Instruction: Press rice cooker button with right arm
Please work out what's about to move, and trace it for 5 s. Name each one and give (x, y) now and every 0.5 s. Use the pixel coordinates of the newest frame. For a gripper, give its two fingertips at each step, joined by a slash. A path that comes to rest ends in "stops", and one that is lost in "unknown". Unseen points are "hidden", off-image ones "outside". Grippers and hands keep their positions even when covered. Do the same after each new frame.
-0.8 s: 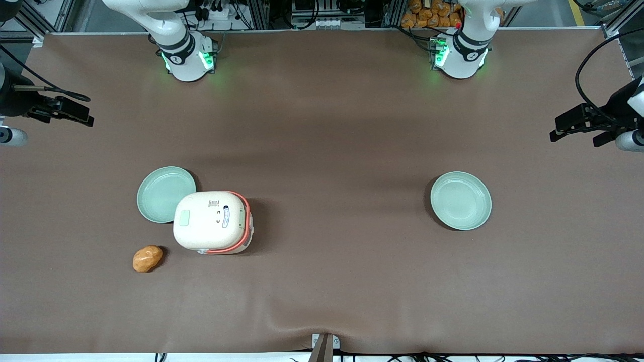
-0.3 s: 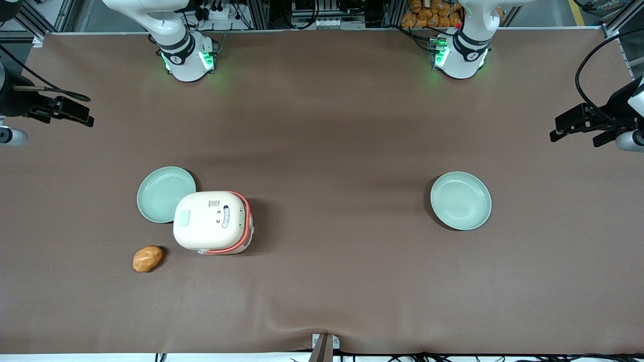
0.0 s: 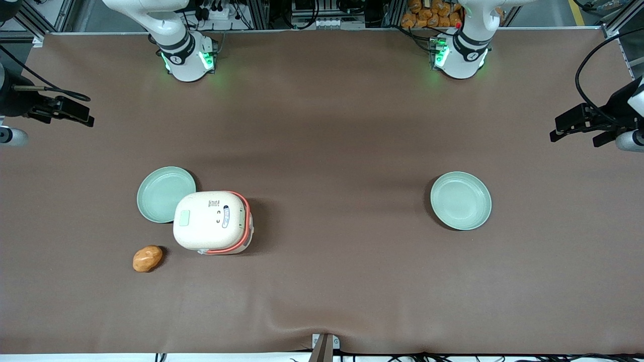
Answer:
gripper: (53, 121)/(92, 123) (55, 121)/(94, 123) (76, 137)/(115, 136) (130, 183)/(150, 181) (162, 210)/(167, 209) (175, 224)/(177, 223) (180, 224)/(182, 224) stops

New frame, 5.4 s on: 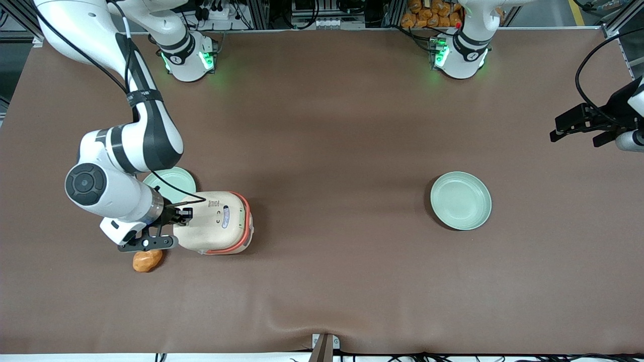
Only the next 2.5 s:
gripper: (182, 222)/(185, 222) (166, 219)/(180, 217) (131, 203)/(168, 198) (101, 158)/(139, 155) (53, 131)/(92, 132) (33, 128)/(73, 129)

